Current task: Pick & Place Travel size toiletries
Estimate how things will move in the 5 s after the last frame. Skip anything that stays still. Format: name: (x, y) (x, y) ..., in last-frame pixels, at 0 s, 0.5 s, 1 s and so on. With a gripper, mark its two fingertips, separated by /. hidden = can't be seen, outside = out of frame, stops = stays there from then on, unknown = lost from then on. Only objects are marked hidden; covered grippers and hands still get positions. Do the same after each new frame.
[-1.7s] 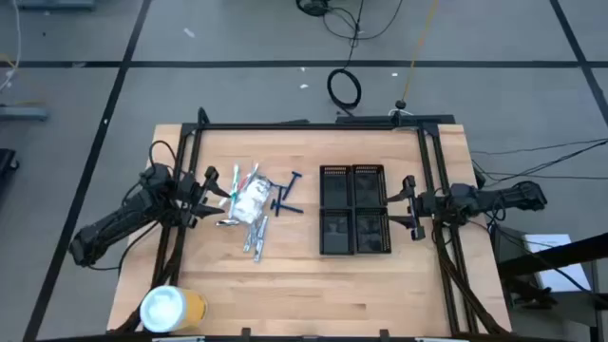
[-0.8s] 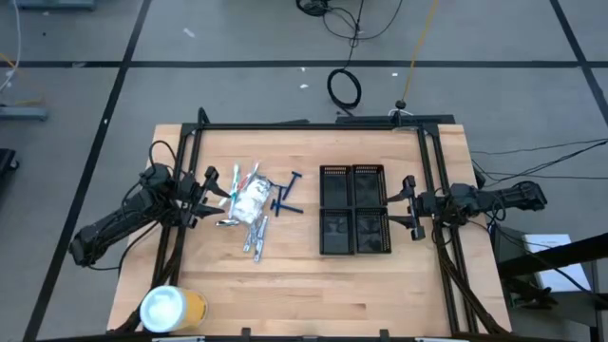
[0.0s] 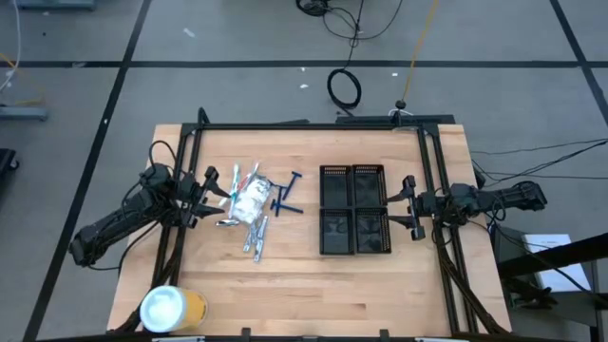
robot's left gripper: (232, 198)/(226, 212) (232, 198)/(226, 211) (232, 198)/(226, 211) (232, 198)/(226, 212) (232, 196)/(227, 210) (234, 188)/(230, 201) (237, 166)/(238, 176) (250, 174)/(256, 182) (262, 185)/(269, 194) (255, 190)/(263, 197) (255, 191)/(261, 197)

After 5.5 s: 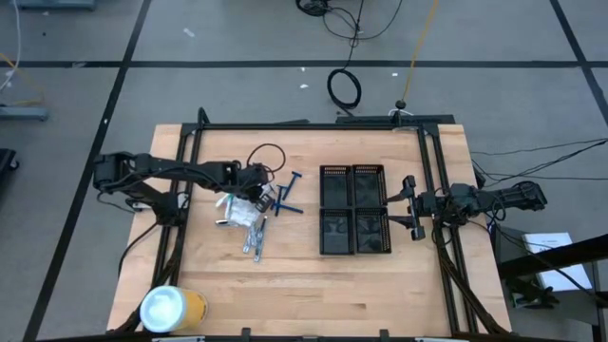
white plastic-wrapped packet: (257, 193) (281, 183) (299, 180) (314, 179) (324, 180) (328, 174) (329, 175) (328, 176) (328, 175) (328, 175) (341, 175)
robot's left gripper: (262, 193)/(262, 193) (282, 182)/(282, 182) (307, 183)/(307, 183) (313, 183)/(313, 183) (324, 186)/(324, 186) (326, 176)/(326, 176) (327, 179)/(327, 179) (327, 179)/(327, 179) (327, 178)/(327, 178) (327, 180)/(327, 180) (333, 185)/(333, 186)
robot's right gripper: (384, 217)/(382, 203) (384, 217)/(382, 203) (384, 217)/(382, 203) (384, 217)/(382, 203) (390, 212)/(387, 197) (385, 185)/(388, 174) (365, 186)/(370, 176) (336, 177)/(343, 166) (332, 179)/(338, 171) (335, 175)/(335, 175) (344, 167)/(344, 167)

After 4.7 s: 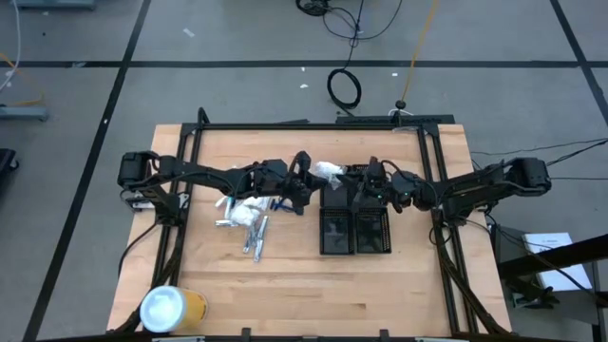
white plastic-wrapped packet: (329, 174) (352, 176) (370, 182) (369, 190) stops
white plastic-wrapped packet: (245, 213) (245, 213) (245, 213) (245, 213) (245, 213) (245, 213) (245, 213) hidden hidden hidden (286, 198)
robot's left gripper: (330, 183)/(330, 183) (332, 177)/(332, 178) (309, 164)/(315, 178) (311, 161)/(317, 177) (300, 170)/(305, 185) (248, 203)/(257, 212) (243, 215)/(251, 221) (239, 215)/(247, 220) (238, 216)/(246, 220) (244, 218)/(244, 218) (279, 206)/(279, 206)
robot's right gripper: (337, 172)/(337, 172) (354, 170)/(354, 170) (379, 184)/(380, 183) (372, 189)/(377, 181) (366, 177)/(374, 163) (370, 167)/(379, 153) stops

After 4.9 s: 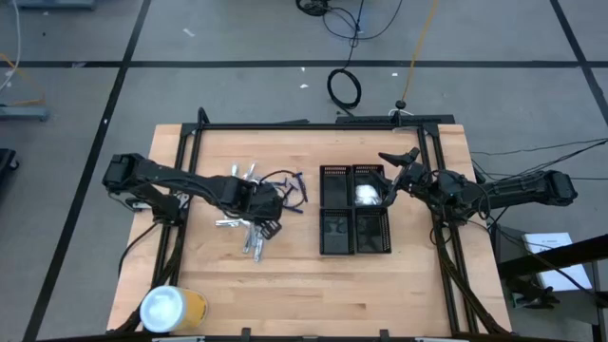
white plastic-wrapped packet: (270, 198) (329, 198) (332, 204) (333, 205) (333, 203) (334, 204) (337, 190) (360, 180) (367, 178) stops
robot's left gripper: (266, 212)/(266, 212) (322, 200)/(322, 200) (325, 203)/(325, 203) (327, 203)/(327, 203) (327, 203)/(327, 203) (328, 202)/(328, 202) (328, 162)/(329, 178) (275, 152)/(283, 167) (269, 154)/(278, 167) stops
robot's right gripper: (369, 168)/(378, 154) (367, 173)/(374, 157) (354, 193)/(358, 174) (347, 204)/(348, 185) (335, 204)/(337, 186) (336, 206)/(336, 198) (338, 196)/(338, 193) (368, 181)/(369, 179) (373, 182)/(375, 178) (371, 187)/(377, 175) (372, 172)/(380, 161)

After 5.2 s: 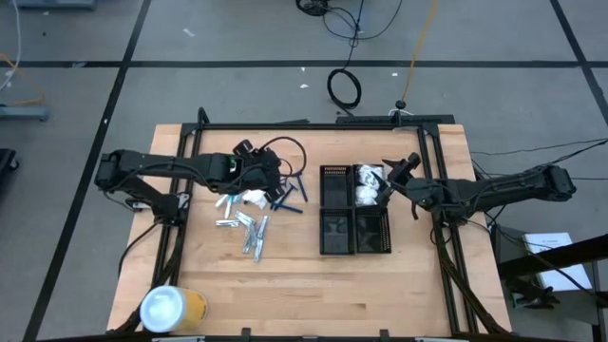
white plastic-wrapped packet: (257, 193) (257, 193) (257, 193) (257, 193) (260, 193) (262, 193) (264, 193) (264, 193) (266, 193) (272, 190) (288, 181)
robot's left gripper: (270, 159)/(279, 171) (250, 178)/(262, 184) (250, 189)/(261, 195) (248, 191)/(257, 195) (253, 193)/(253, 193) (275, 185)/(275, 185) (255, 186)/(260, 190) (251, 187)/(262, 194) (256, 192)/(261, 195) (266, 187)/(266, 187) (283, 177)/(283, 177)
robot's right gripper: (372, 171)/(381, 161) (370, 174)/(378, 163) (370, 174)/(378, 163) (369, 176)/(377, 165) (369, 176)/(377, 165) (369, 176)/(377, 165) (369, 176)/(377, 165) (369, 176)/(377, 165) (369, 176)/(377, 165) (369, 176)/(376, 165) (359, 180)/(366, 169)

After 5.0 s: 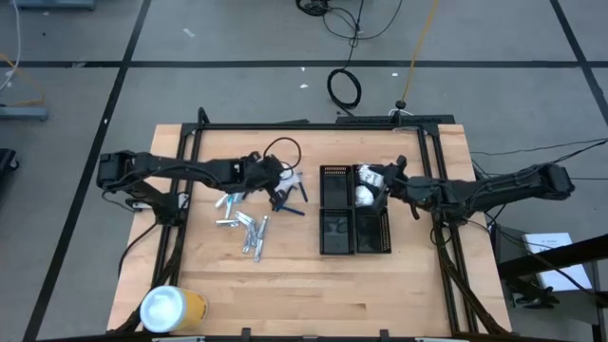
white plastic-wrapped packet: (288, 181) (309, 180) (314, 181) (318, 183) (318, 183) (320, 183) (322, 182) (335, 185) (362, 183) (369, 188) (370, 190)
robot's left gripper: (283, 177)/(283, 177) (307, 177)/(307, 177) (310, 177)/(310, 177) (315, 182)/(315, 182) (316, 183)/(316, 184) (318, 184)/(318, 184) (319, 185)/(319, 188) (318, 164)/(324, 183) (306, 155)/(315, 176) (298, 150)/(307, 166) (292, 153)/(302, 170)
robot's right gripper: (359, 180)/(366, 169) (345, 183)/(352, 171) (338, 186)/(344, 172) (328, 188)/(333, 174) (327, 192)/(332, 179) (327, 190)/(330, 181) (328, 187)/(328, 187) (344, 187)/(344, 187) (374, 183)/(374, 183) (379, 196)/(379, 195) (374, 199)/(377, 188)

